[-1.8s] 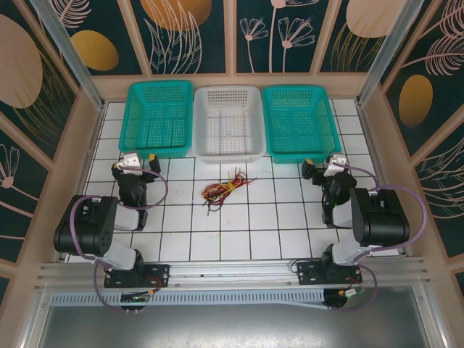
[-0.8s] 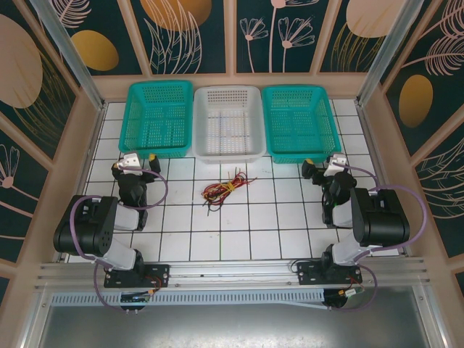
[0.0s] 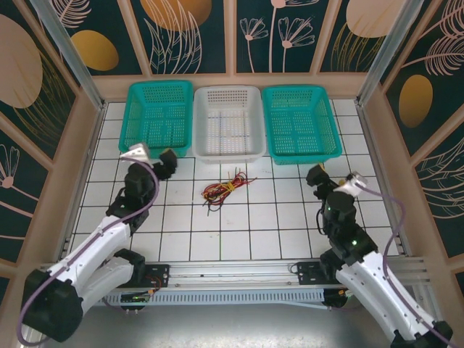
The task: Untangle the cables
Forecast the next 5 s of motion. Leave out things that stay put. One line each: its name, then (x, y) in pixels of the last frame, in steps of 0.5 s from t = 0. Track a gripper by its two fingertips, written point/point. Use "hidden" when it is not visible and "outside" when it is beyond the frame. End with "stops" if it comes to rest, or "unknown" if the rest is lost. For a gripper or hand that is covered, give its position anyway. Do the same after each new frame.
red, black and yellow cable bundle: (224, 190) (224, 190) (227, 187) (230, 183) (233, 179) (231, 173) (228, 166) (228, 161) (234, 157) (235, 152) (232, 151)
yellow cable: (228, 186) (228, 186) (231, 183) (235, 180) (239, 176) (239, 170) (237, 162) (239, 157) (245, 153) (246, 150) (240, 150)
red cable: (226, 189) (226, 189) (229, 185) (232, 182) (236, 178) (234, 172) (231, 166) (231, 161) (236, 157) (237, 152) (234, 151)
robot's left gripper: (148, 157)/(167, 150) (189, 182)/(209, 181) (194, 194)/(212, 195) (204, 191)/(216, 192) (211, 187)/(211, 187) (204, 170)/(205, 170) (203, 166)/(204, 166) (204, 162)/(204, 162) (199, 150)/(211, 158) (203, 149)/(208, 141) (219, 153)/(219, 140)
robot's right gripper: (318, 166)/(339, 180) (303, 154)/(325, 171) (300, 163)/(318, 176) (309, 164)/(324, 177) (291, 169)/(309, 178) (261, 151)/(278, 157) (243, 156)/(258, 165) (238, 153)/(248, 160) (244, 152)/(246, 153) (259, 143)/(260, 144) (242, 149)/(244, 150)

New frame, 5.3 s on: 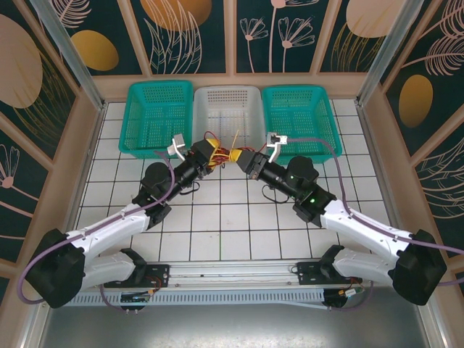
red, black and yellow cable bundle: (227, 154) (224, 157) (231, 155) (237, 163) (239, 165) (236, 149) (227, 135) (227, 144) (225, 148) (212, 134) (206, 140)
yellow cable: (231, 154) (232, 158) (239, 159) (245, 168) (247, 170) (243, 154) (237, 140) (239, 144) (238, 148) (226, 142) (221, 145)
red cable: (228, 154) (226, 157) (234, 157) (239, 165) (241, 167) (238, 150) (229, 136) (229, 145) (227, 149) (214, 134) (208, 140)
robot's left gripper: (220, 150)/(219, 142) (219, 149)/(220, 148) (228, 145)/(229, 146) (236, 152)/(237, 153) (240, 154)/(240, 155) (233, 135)/(232, 137) (215, 111)/(216, 111) (220, 135)/(222, 136) (228, 141)/(228, 143) (199, 116)/(200, 116) (199, 133)/(201, 133)
robot's right gripper: (234, 152)/(236, 153) (240, 153)/(249, 155) (257, 141)/(270, 142) (257, 150)/(264, 149) (257, 151)/(257, 151) (255, 146)/(255, 146) (252, 156)/(252, 156) (252, 125)/(252, 125) (265, 126)/(265, 126) (248, 151)/(248, 151) (260, 135)/(260, 135)

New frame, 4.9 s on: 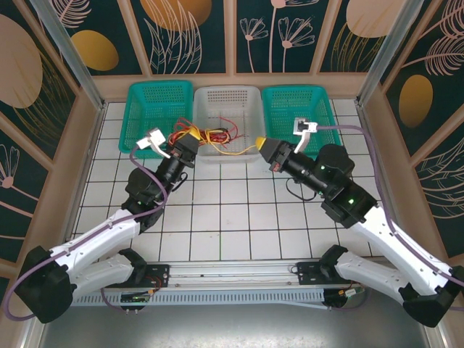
red, black and yellow cable bundle: (203, 136) (218, 158) (221, 160) (206, 151) (192, 146) (187, 159) (211, 183) (212, 207) (213, 221) stops
yellow cable: (218, 144) (236, 149) (243, 154) (248, 148) (262, 146) (303, 158) (307, 163) (304, 169) (297, 178) (282, 184) (270, 180)
red cable: (205, 135) (220, 159) (223, 161) (209, 151) (194, 146) (190, 160) (214, 185) (216, 207) (217, 220) stops
robot's left gripper: (193, 128)/(195, 128) (214, 148)/(215, 150) (218, 149)/(218, 151) (197, 130)/(198, 130) (181, 139)/(182, 139) (175, 151)/(177, 150) (216, 176)/(218, 176) (202, 186)/(221, 179) (192, 154)/(212, 155) (257, 154)/(267, 172) (266, 167)/(271, 183)
robot's right gripper: (258, 140)/(258, 140) (274, 103)/(274, 103) (282, 126)/(282, 126) (284, 152)/(284, 152) (325, 137)/(325, 137) (370, 124)/(370, 124) (364, 125)/(365, 126) (360, 126)/(360, 126) (339, 126)/(339, 126) (305, 126)/(305, 126) (295, 117)/(295, 117)

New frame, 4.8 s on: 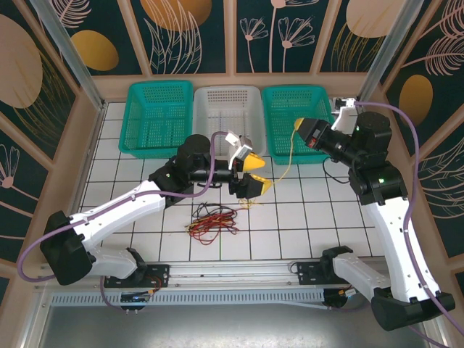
yellow cable: (271, 181) (268, 179) (239, 153) (210, 127) (169, 106) (161, 111) (160, 122) (160, 134) stops
teal plastic basket: (157, 119) (157, 119) (157, 119) (157, 119) (157, 119) (158, 122) (158, 126) (158, 130) stops
robot's left gripper: (265, 164)/(271, 182) (270, 176)/(272, 185) (268, 180)/(268, 180) (215, 135)/(215, 135) (171, 95)/(171, 95) (154, 109)/(175, 107) (170, 145)/(184, 142) (171, 152)/(182, 149) (173, 146)/(184, 141) (183, 137)/(192, 132) (189, 137)/(197, 131)
robot's right gripper: (296, 122)/(296, 122) (292, 114)/(292, 114) (292, 109)/(295, 111) (300, 125)/(312, 132) (228, 180)/(241, 181) (230, 177)/(243, 179) (233, 180)/(241, 181) (235, 184)/(241, 184) (228, 193)/(234, 193) (227, 194)/(233, 194) (212, 206)/(219, 204)

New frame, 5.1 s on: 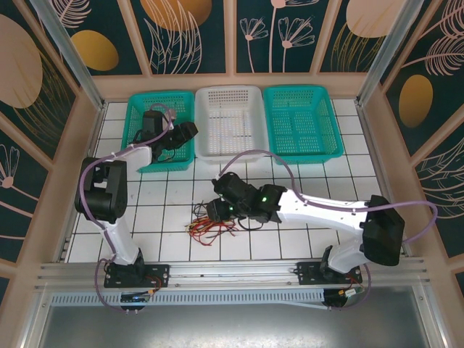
red, black and yellow cable bundle: (213, 221) (213, 221) (213, 221) (219, 217) (219, 217) (219, 217) (219, 217) (228, 202) (233, 200) (236, 201) (237, 201)
red cable: (217, 220) (216, 221) (216, 221) (221, 217) (221, 217) (221, 217) (221, 217) (229, 197) (233, 190) (225, 146) (252, 117)
robot's left gripper: (190, 136)/(197, 130) (178, 119)/(192, 112) (150, 162)/(170, 151) (151, 169)/(171, 156) (156, 164)/(175, 152) (161, 161)/(176, 154) (191, 184)/(199, 182) (204, 187)/(206, 187) (209, 177)/(218, 176) (214, 168)/(222, 170) (208, 167)/(217, 167)
robot's right gripper: (210, 211)/(217, 210) (204, 235)/(211, 231) (212, 217)/(220, 215) (224, 202)/(236, 200) (230, 202)/(246, 200) (229, 221)/(241, 219) (239, 234)/(241, 233) (250, 187)/(250, 187) (249, 169)/(249, 169) (249, 133)/(250, 133) (265, 106)/(265, 106)

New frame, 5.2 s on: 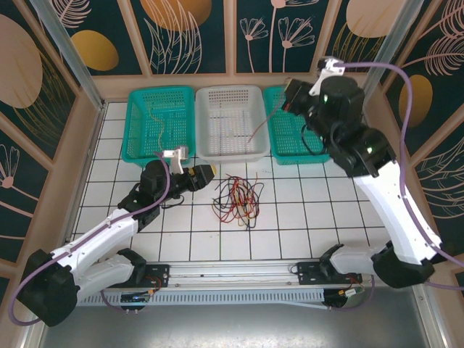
red cable: (273, 112) (301, 115) (301, 126) (297, 126) stops
robot's left gripper: (205, 169)/(214, 168) (197, 174)/(209, 171) (200, 182)/(213, 180) (202, 189)/(213, 186) (202, 191)/(214, 188) (203, 200)/(214, 197) (198, 184)/(211, 181) (196, 181)/(210, 177) (202, 188)/(215, 185) (203, 187)/(216, 184) (204, 184)/(216, 181)
robot's right gripper: (291, 83)/(291, 83) (318, 74)/(324, 77) (292, 140)/(294, 140) (278, 149)/(279, 150) (278, 145)/(283, 146) (254, 174)/(267, 175) (252, 187)/(260, 189) (255, 188)/(255, 188) (255, 191)/(265, 192) (268, 199)/(276, 202) (264, 204)/(264, 204)

